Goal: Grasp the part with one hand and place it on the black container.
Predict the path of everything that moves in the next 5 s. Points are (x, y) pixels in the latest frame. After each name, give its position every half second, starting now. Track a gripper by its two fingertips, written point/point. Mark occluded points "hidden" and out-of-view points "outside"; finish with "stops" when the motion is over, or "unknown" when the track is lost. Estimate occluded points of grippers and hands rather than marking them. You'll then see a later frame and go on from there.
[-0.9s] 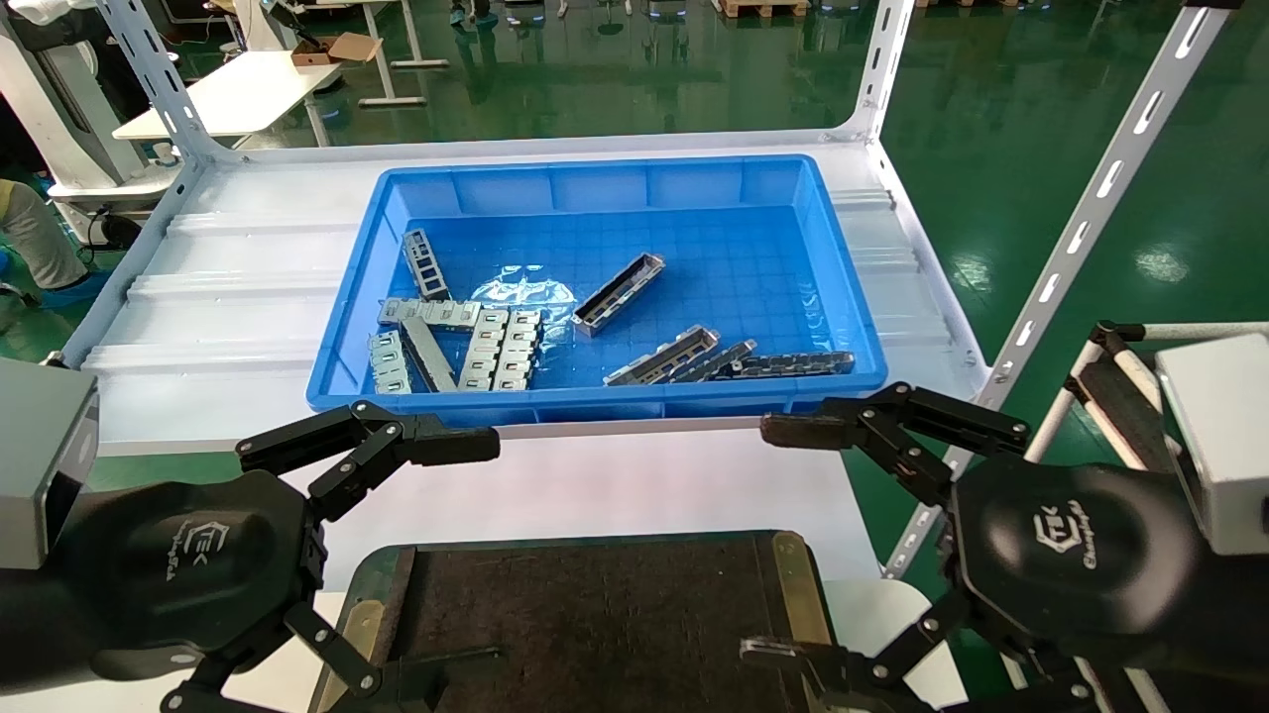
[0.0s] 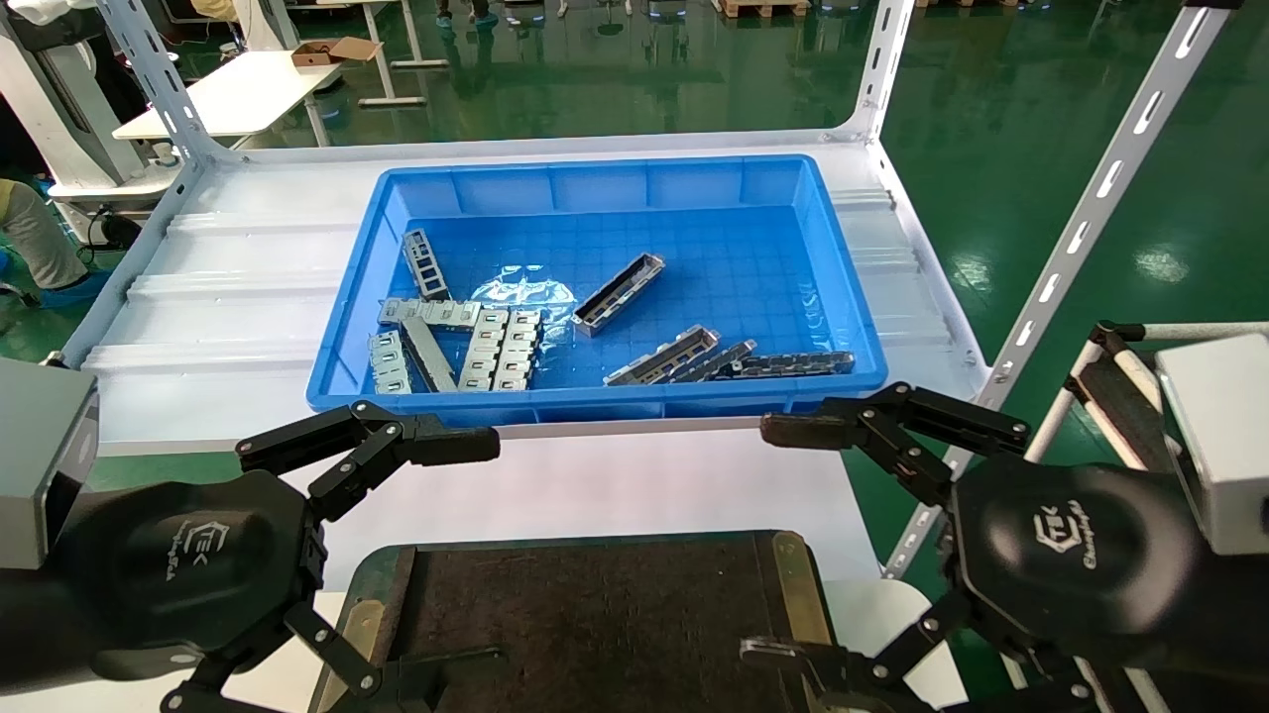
slotted metal part: (619, 293) (619, 293) (619, 293) (619, 293) (619, 293) (619, 293) (619, 293) (619, 293) (619, 292) (628, 273) (676, 210)
robot's left gripper: (474, 643)/(471, 468) (490, 606)/(480, 443) (549, 496)/(521, 373) (598, 369)/(555, 289) (624, 300)/(575, 243) (633, 308)/(583, 259) (624, 323)/(572, 277) (617, 322)/(570, 284) (609, 314)/(581, 293) (611, 278)/(596, 267) (657, 253)/(643, 240)
robot's right gripper: (759, 650)/(761, 427) (759, 650)/(761, 427) (759, 650)/(761, 426) (759, 650)/(761, 426) (759, 650)/(761, 426) (759, 650)/(761, 426) (758, 649)/(761, 427) (747, 632)/(751, 437) (725, 582)/(729, 472) (718, 540)/(719, 508) (717, 529)/(718, 518)

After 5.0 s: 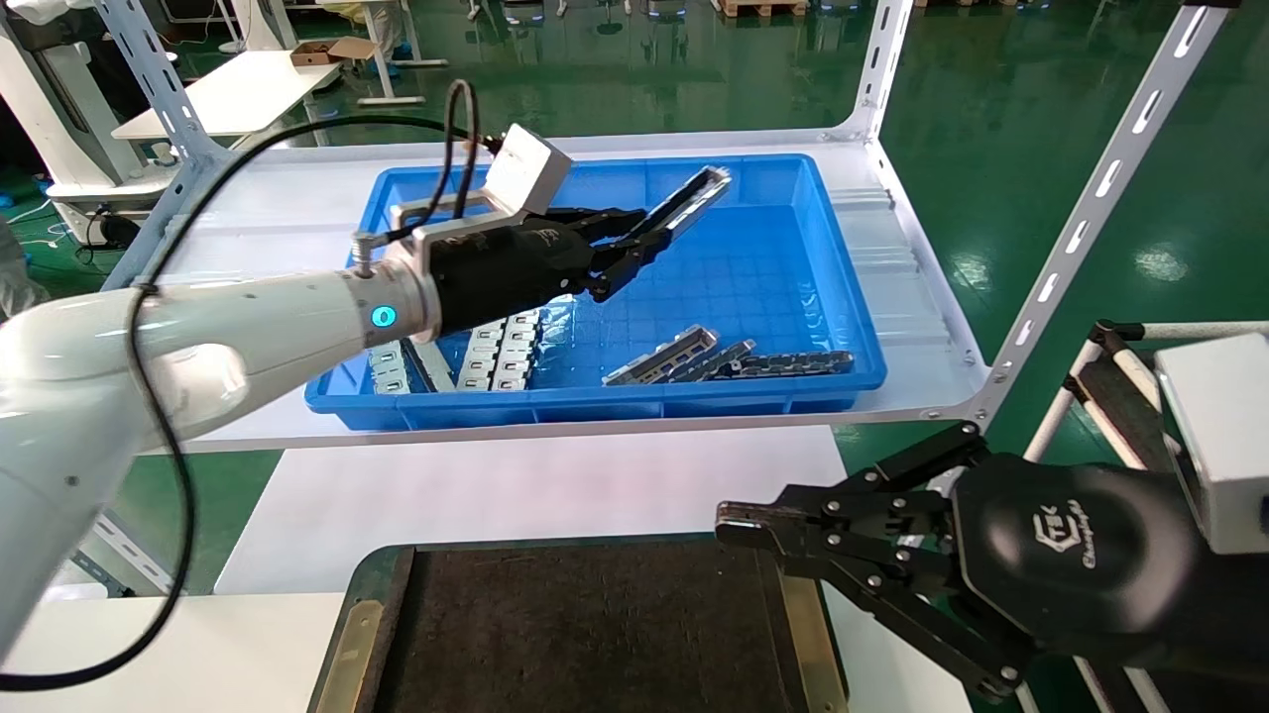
slotted metal part: (676, 210) (746, 333) (704, 582) (735, 640) (685, 602) (648, 586) (638, 592) (643, 598) (649, 600) stops
robot's left gripper: (657, 253)/(643, 240) (708, 374)/(698, 356) (725, 580)/(715, 559) (715, 661)/(701, 647) (680, 619)/(664, 614) (647, 603)/(631, 603) (636, 610)/(621, 611) (642, 619)/(626, 621) (656, 616)/(634, 618) (668, 597)/(624, 587) (647, 657)/(596, 612)
robot's right gripper: (717, 529)/(718, 518) (717, 529)/(718, 518) (717, 529)/(718, 518) (717, 529)/(718, 518) (717, 529)/(718, 518) (717, 529)/(718, 518) (717, 529)/(718, 518) (717, 529)/(718, 518) (718, 542)/(719, 506) (726, 585)/(730, 470) (747, 632)/(751, 437)

